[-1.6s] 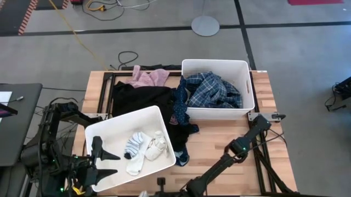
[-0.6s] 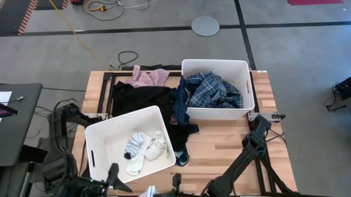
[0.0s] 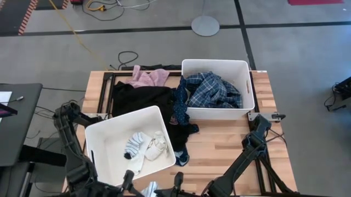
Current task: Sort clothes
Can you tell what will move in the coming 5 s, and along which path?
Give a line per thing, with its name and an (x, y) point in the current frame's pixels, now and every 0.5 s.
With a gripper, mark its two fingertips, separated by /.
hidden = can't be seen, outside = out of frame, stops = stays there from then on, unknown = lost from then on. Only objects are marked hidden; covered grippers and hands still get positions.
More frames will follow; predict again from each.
blue striped sock: (150, 190) (151, 189) (153, 188) (155, 182) (157, 173) (158, 162) (153, 138) (144, 132) (128, 135) (133, 137) (137, 140)
robot's left gripper: outside (154, 190)/outside (154, 190)/(153, 194) (155, 190)/(154, 190) (154, 182)/(154, 182) (157, 158)/(157, 158) (148, 136)/(148, 136) (142, 130)/(142, 130) (126, 130)/(126, 130) (128, 135)/(128, 138) (133, 137)/(132, 145)
robot's right gripper: (155, 194)/(155, 194) (155, 191)/(155, 191) (156, 191)/(156, 191) (156, 192)/(156, 192) (160, 193)/(160, 190) (167, 193)/(168, 189) outside/(176, 195) outside/(176, 196) outside stops

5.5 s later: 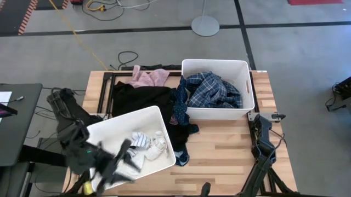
robot's left gripper: (141, 171)/(135, 180) (144, 164)/(139, 173) (146, 156)/(142, 164) (145, 132)/(143, 141) (144, 98)/(146, 106) (147, 82)/(149, 88) (151, 87)/(153, 93) (150, 93)/(152, 98) (151, 99)/(151, 99) (153, 89)/(153, 89) (148, 89)/(148, 89)
robot's right gripper: outside (170, 176)/(171, 172) (168, 138)/(170, 129) (172, 118)/(173, 109) (179, 119)/(180, 110) (184, 133)/(183, 124) (189, 148)/(188, 138) (190, 151)/(189, 141) (190, 152)/(189, 142) (189, 147)/(189, 138) (184, 129)/(185, 120)

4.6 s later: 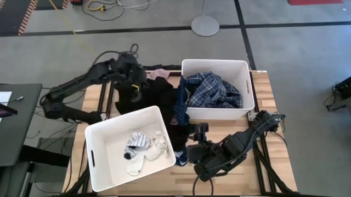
black garment: (154, 106) (154, 107) (154, 107) (154, 108) (155, 110) (157, 111) (162, 102) (174, 87) (188, 83) (188, 94) (188, 95)
robot's left gripper: (151, 87)/(151, 88) (148, 90)/(148, 90) (141, 90)/(141, 90) (135, 88)/(135, 88) (139, 98)/(139, 98) (149, 107)/(149, 107) (138, 102)/(136, 109) (138, 107)/(136, 114) (149, 105)/(147, 113) (163, 103)/(161, 111) (175, 94)/(175, 101)
robot's right gripper: (189, 146)/(189, 137) (182, 123)/(184, 114) (166, 107)/(169, 96) (148, 105)/(150, 94) (141, 97)/(144, 87) (141, 95)/(141, 94) (153, 75)/(153, 75) (194, 38)/(194, 38) (216, 40)/(216, 40) (219, 68)/(220, 67) (210, 82)/(218, 71)

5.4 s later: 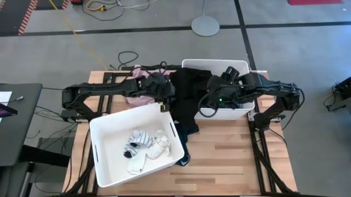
black garment: (190, 96) (190, 96) (192, 96) (193, 96) (191, 97) (189, 97) (192, 91) (214, 79) (226, 83) (218, 90) (215, 91)
white plastic bin: (135, 144) (135, 149) stops
robot's left gripper: (178, 94)/(178, 99) (177, 99)/(177, 100) (186, 87)/(186, 87) (187, 88)/(187, 88) (187, 93)/(187, 93) (184, 99)/(184, 100) (184, 94)/(183, 95) (173, 91)/(171, 99) (168, 98)/(166, 105) (171, 106)/(168, 113) (178, 107)/(176, 114)
robot's right gripper: (209, 91)/(215, 79) (208, 99)/(214, 87) (206, 110)/(212, 97) (203, 97)/(211, 87) (188, 97)/(195, 87) (188, 83)/(190, 81) (200, 68)/(200, 68) (243, 44)/(243, 44) (232, 63)/(233, 63) (218, 79)/(219, 78) (215, 88)/(222, 79)

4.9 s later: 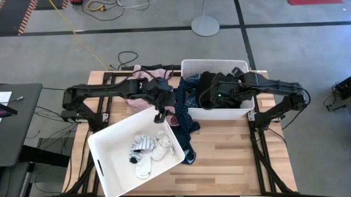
navy dotted shirt: (183, 121) (183, 121) (183, 121) (183, 121) (180, 118) (177, 111) (176, 103) (177, 96) (179, 88) (191, 82) (206, 78)
robot's left gripper: (178, 108)/(176, 114) (177, 104)/(176, 110) (180, 105)/(180, 111) (177, 109)/(177, 109) (173, 99)/(173, 99) (170, 81)/(170, 81) (164, 76)/(164, 76) (163, 83)/(163, 83) (160, 92)/(160, 92) (170, 95)/(169, 99) (175, 90)/(174, 99)
robot's right gripper: (216, 87)/(222, 80) (213, 89)/(222, 78) (210, 91)/(220, 79) (209, 93)/(219, 81) (202, 99)/(209, 87) (186, 115)/(191, 101) (174, 109)/(181, 97) (163, 104)/(165, 101) (174, 85)/(174, 85) (209, 54)/(209, 54) (235, 47)/(235, 47)

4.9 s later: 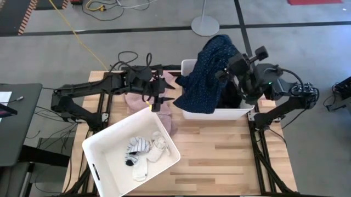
navy dotted shirt: (207, 77) (204, 84) (202, 90) (202, 92) (201, 93) (201, 93) (204, 90) (206, 90) stops
robot's left gripper: (175, 89)/(175, 98) (173, 94)/(172, 103) (172, 95)/(171, 104) (171, 97)/(170, 105) (168, 100)/(167, 108) (169, 104)/(167, 112) (169, 106)/(166, 115) (166, 107)/(164, 116) (167, 106)/(165, 115) (159, 87)/(159, 95) (147, 89)/(149, 97)
robot's right gripper: (231, 47)/(231, 47) (236, 49)/(236, 48) (237, 66)/(239, 65) (235, 75)/(239, 72) (230, 79)/(238, 74) (205, 80)/(211, 75) (196, 92)/(200, 86) (197, 98)/(201, 92) (198, 88)/(203, 82) (207, 93)/(210, 85) (204, 111)/(206, 102)

